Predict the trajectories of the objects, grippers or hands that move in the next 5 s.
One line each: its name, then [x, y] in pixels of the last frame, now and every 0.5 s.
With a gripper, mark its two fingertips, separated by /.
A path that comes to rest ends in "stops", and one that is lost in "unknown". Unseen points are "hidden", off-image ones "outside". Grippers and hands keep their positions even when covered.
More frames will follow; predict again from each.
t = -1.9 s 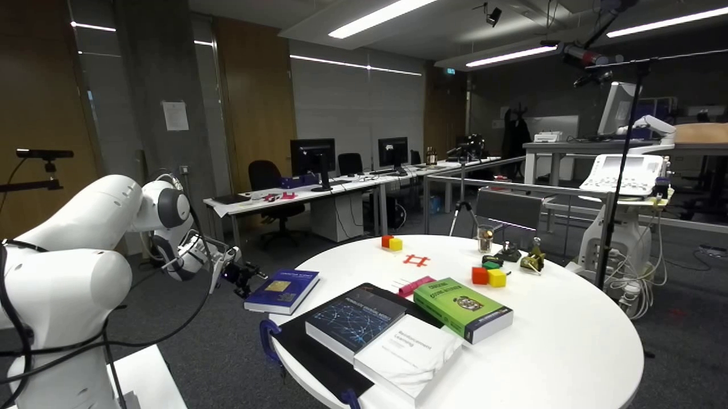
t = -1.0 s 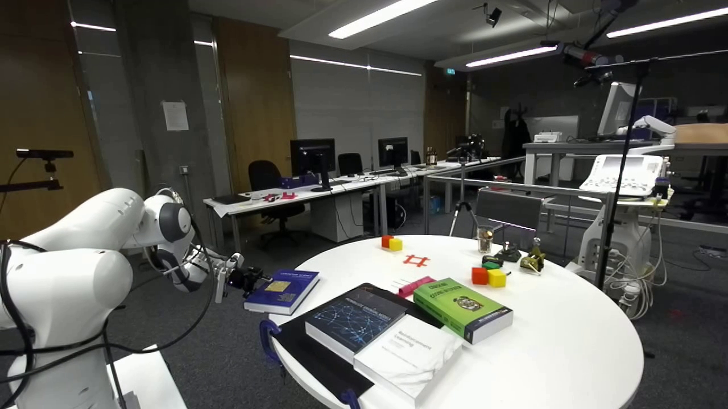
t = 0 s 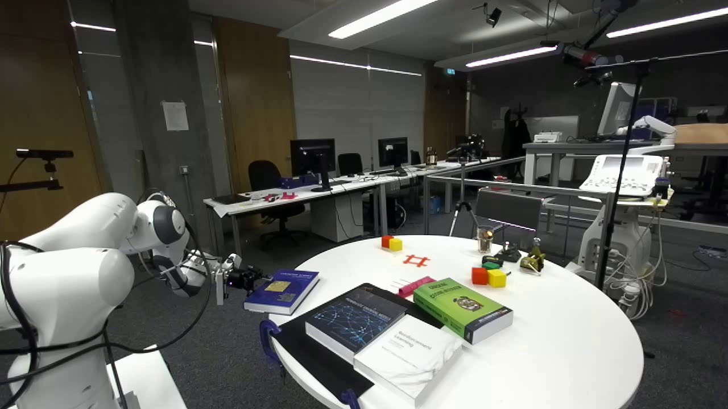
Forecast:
blue hardcover book: [282, 291] [282, 290] [282, 289] [283, 286] [284, 282] [287, 272] [291, 263] [295, 259] [301, 257] [305, 257] [308, 257]
gripper: [272, 278]/[272, 291] [272, 281]/[272, 289] [270, 278]/[271, 287] [270, 273]/[271, 283] [272, 270]/[272, 279] [275, 258]/[276, 267] [279, 249]/[280, 258] [285, 242]/[287, 251] [292, 239]/[294, 249] [297, 238]/[298, 248] [300, 237]/[301, 247]

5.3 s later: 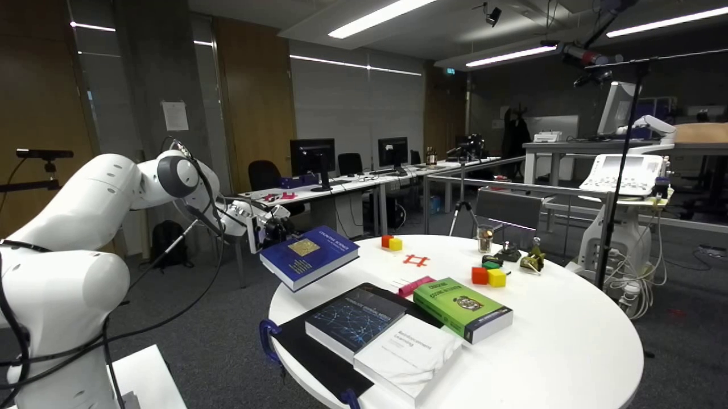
blue hardcover book: [309, 257] [314, 260] [320, 264] [327, 268] [333, 272] [340, 274] [347, 276] [353, 278] [356, 284] [355, 288] [353, 296]
gripper: [302, 237]/[303, 247] [306, 239]/[307, 249] [314, 243]/[314, 253] [320, 247]/[320, 257] [327, 248]/[326, 258] [333, 249]/[333, 259] [341, 252]/[340, 263] [345, 255]/[344, 266] [347, 261]/[345, 271] [347, 263]/[345, 272] [345, 268]/[342, 278]

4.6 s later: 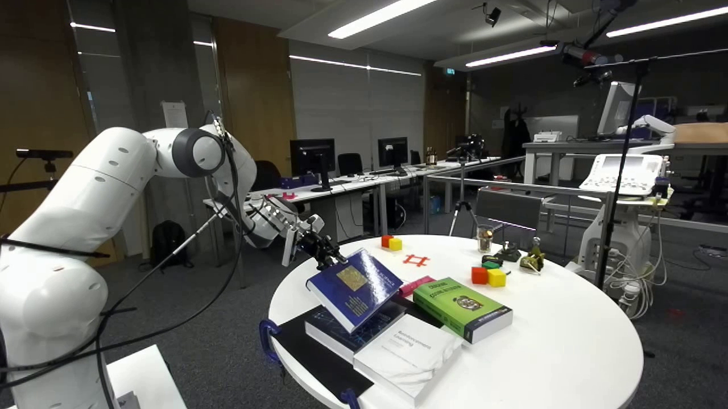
blue hardcover book: [355, 289] [352, 298] [351, 302] [351, 303] [351, 303] [353, 300] [355, 296] [356, 298] stops

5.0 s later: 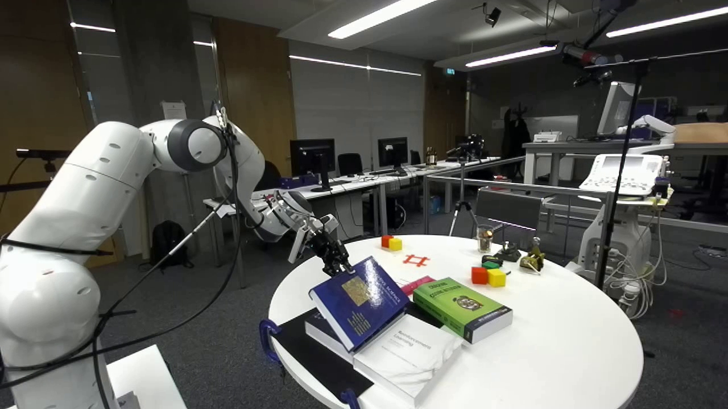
gripper: [354, 273]/[349, 281] [355, 273]/[350, 282] [356, 272]/[351, 280] [355, 272]/[350, 280] [356, 264]/[341, 277] [355, 259]/[337, 269] [349, 254]/[330, 262] [348, 254]/[328, 261] [352, 261]/[331, 266] [359, 270]/[337, 274] [366, 275]/[343, 278]

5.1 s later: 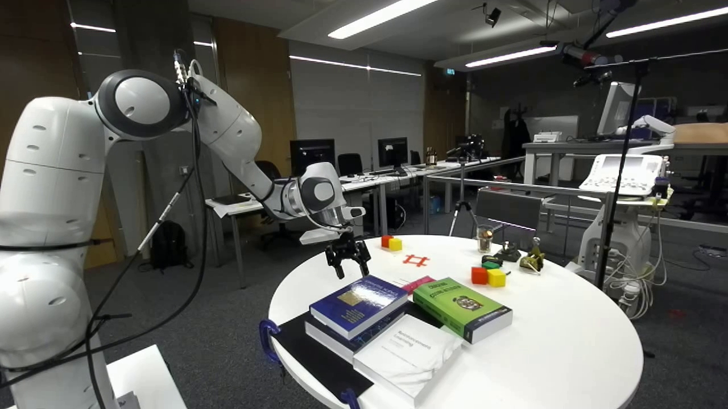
gripper: [366, 276]/[344, 278] [366, 278]/[343, 280] [366, 278]/[343, 280] [366, 278]/[343, 280] [367, 281]/[344, 282] [377, 286]/[354, 286] [389, 290]/[364, 291] [403, 299]/[377, 297] [413, 306]/[386, 303] [414, 313]/[387, 308] [418, 319]/[391, 312]

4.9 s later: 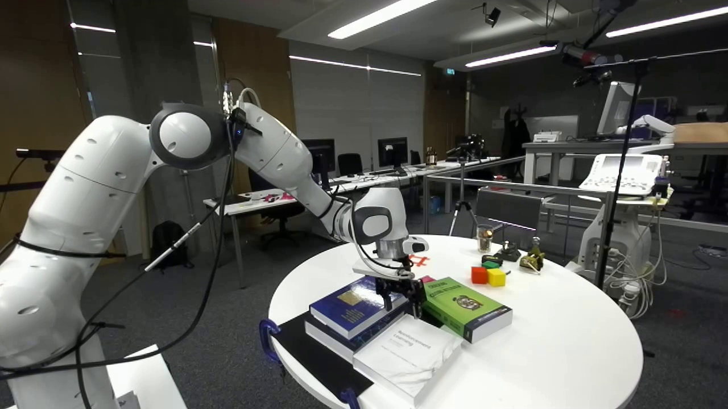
gripper: [418, 318]/[391, 311] [417, 325]/[390, 316] [419, 329]/[392, 320] [419, 333]/[393, 323] [419, 334]/[392, 325] [419, 334]/[392, 326] [419, 335]/[392, 326] [421, 339]/[393, 329] [421, 340]/[394, 331] [436, 353]/[407, 342] [432, 348]/[404, 336]

